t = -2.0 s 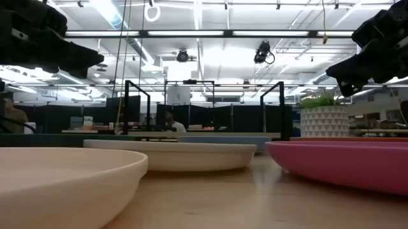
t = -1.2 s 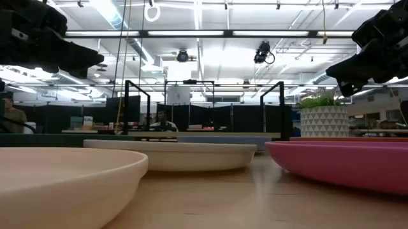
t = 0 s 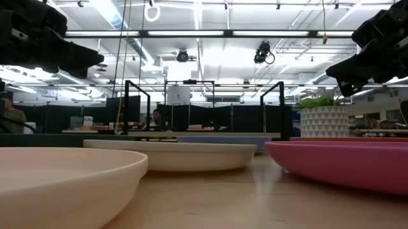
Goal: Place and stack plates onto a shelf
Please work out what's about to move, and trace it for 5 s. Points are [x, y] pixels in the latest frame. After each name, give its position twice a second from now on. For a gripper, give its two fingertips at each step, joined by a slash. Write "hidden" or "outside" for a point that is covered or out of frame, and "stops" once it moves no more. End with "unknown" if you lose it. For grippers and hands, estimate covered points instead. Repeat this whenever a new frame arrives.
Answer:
blue plate: [224, 144] [224, 144] [224, 144] [224, 144] [224, 144] [224, 144] [224, 144] [224, 140] [215, 116] [219, 109] [235, 122]
pale peach plate: [61, 185] [61, 185] [61, 185] [61, 185] [61, 185] [61, 185] [61, 185] [61, 185] [50, 186] stops
robot's left gripper: [102, 58]/[97, 55] [103, 55]/[98, 51] [104, 43]/[99, 36] [103, 26]/[98, 19] [104, 27]/[99, 20] [104, 22]/[100, 15] stops
robot's right gripper: [327, 72]/[326, 74] [327, 72]/[326, 74] [321, 39]/[320, 41] [292, 52]/[292, 53] [264, 98]/[258, 97] [251, 136]/[244, 132] [248, 148]/[245, 145] [248, 143]/[248, 143] [239, 105]/[239, 105] [231, 103]/[231, 103] [239, 120]/[239, 120]

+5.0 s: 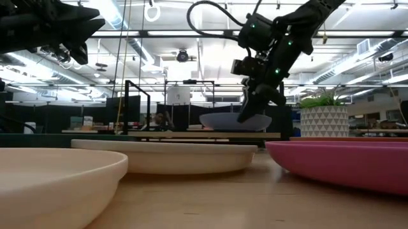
orange plate: [354, 147] [354, 147] [354, 147] [354, 147] [354, 147] [354, 147] [352, 138] [327, 135] [292, 125] [260, 109] [228, 92]
robot's right gripper: [239, 120]/[239, 120] [241, 122]/[241, 121] [243, 122]/[242, 120] [243, 121]/[242, 119] [270, 121]/[270, 122] [306, 134]/[306, 135] [304, 144]/[306, 145] [306, 152]/[307, 152] [312, 149]/[312, 149] [290, 119]/[290, 119] [248, 80]/[248, 80]

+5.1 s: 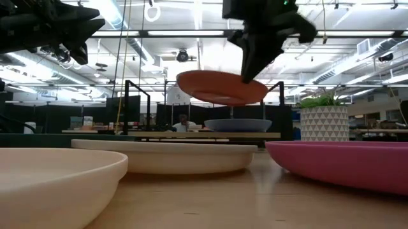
orange plate: [222, 88] [227, 99] [232, 110] [237, 120] stops
robot's left gripper: [104, 20]/[99, 13] [104, 23]/[100, 15] [105, 23]/[100, 16] [105, 24]/[100, 16] [105, 26]/[100, 19] [105, 31]/[101, 25] [103, 15]/[98, 7] [107, 25]/[103, 17] [110, 44]/[105, 36] [118, 54]/[102, 38] [101, 123]/[71, 123]
robot's right gripper: [245, 82]/[245, 82] [243, 99]/[243, 99] [242, 101]/[242, 101] [243, 102]/[242, 102] [240, 99]/[240, 99] [220, 109]/[220, 109] [208, 99]/[208, 99] [223, 84]/[223, 84] [236, 93]/[236, 92] stops

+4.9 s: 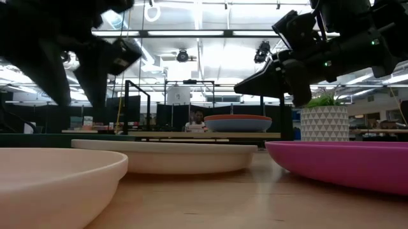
cream plate: [164, 157] [162, 153] [169, 140] [170, 120] [167, 117] [170, 121] [171, 124] [171, 127] stops
robot's left gripper: [101, 109]/[72, 106] [96, 152]/[67, 158] [94, 156]/[94, 156] [153, 104]/[153, 104] [162, 118]/[162, 118] [170, 120]/[170, 120] [173, 127]/[173, 127] [171, 126]/[171, 127] [165, 114]/[163, 116] [119, 101]/[111, 94] [93, 125]/[83, 117]
robot's right gripper: [235, 90]/[235, 89] [235, 93]/[236, 92] [237, 94]/[238, 94] [241, 90]/[242, 89] [244, 93]/[245, 92] [245, 92]/[246, 91] [245, 91]/[246, 90] [245, 92]/[246, 91] [245, 92]/[246, 91] [245, 93]/[246, 92] [243, 90]/[243, 89]

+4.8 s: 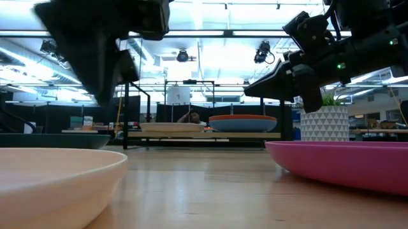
pale peach plate: [50, 186] [50, 186] [62, 180] [125, 163] [152, 155] [152, 155] [158, 154] [174, 112] [181, 94] [177, 106] [174, 113]
robot's left gripper: [103, 105]/[94, 94] [73, 158]/[58, 155] [74, 163]/[73, 163] [160, 146]/[159, 147] [182, 121]/[179, 120] [160, 123]/[154, 119] [152, 166]/[144, 172] [157, 102]/[157, 102] [184, 81]/[184, 81] [179, 104]/[179, 104] [171, 117]/[171, 117]
robot's right gripper: [245, 93]/[245, 91] [242, 88]/[242, 87] [240, 89]/[240, 88] [242, 90]/[242, 89] [244, 94]/[244, 93] [244, 94]/[244, 93] [244, 93]/[243, 92] [244, 93]/[243, 92] [244, 94]/[244, 93] [251, 92]/[251, 91] [256, 92]/[255, 91]

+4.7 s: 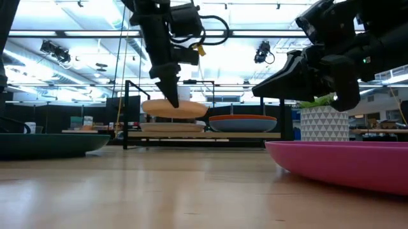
pale peach plate: [175, 109] [173, 115] [171, 121] stops
salmon plate: hidden hidden hidden hidden hidden hidden hidden hidden hidden [112, 76] [141, 85]
dark green plate: [36, 146] [36, 146] [36, 146] [36, 146] [36, 146] [36, 146] [36, 146] [36, 146] [38, 146] [48, 145] [52, 144]
robot's left gripper: [177, 107]/[177, 107] [179, 114]/[180, 115] [169, 106]/[170, 108] [159, 113]/[160, 116] [161, 114]/[161, 117] [157, 92]/[158, 86] [31, 81]/[34, 72] outside outside outside [180, 71]/[180, 71]
robot's right gripper: [253, 93]/[253, 92] [256, 92]/[256, 91] [256, 92]/[255, 91] [256, 91]/[255, 90] [256, 91]/[255, 90] [256, 92]/[255, 91] [245, 90]/[245, 88] [235, 83]/[234, 82] [231, 79]/[230, 78] [232, 81]/[231, 81] [245, 89]/[243, 89]

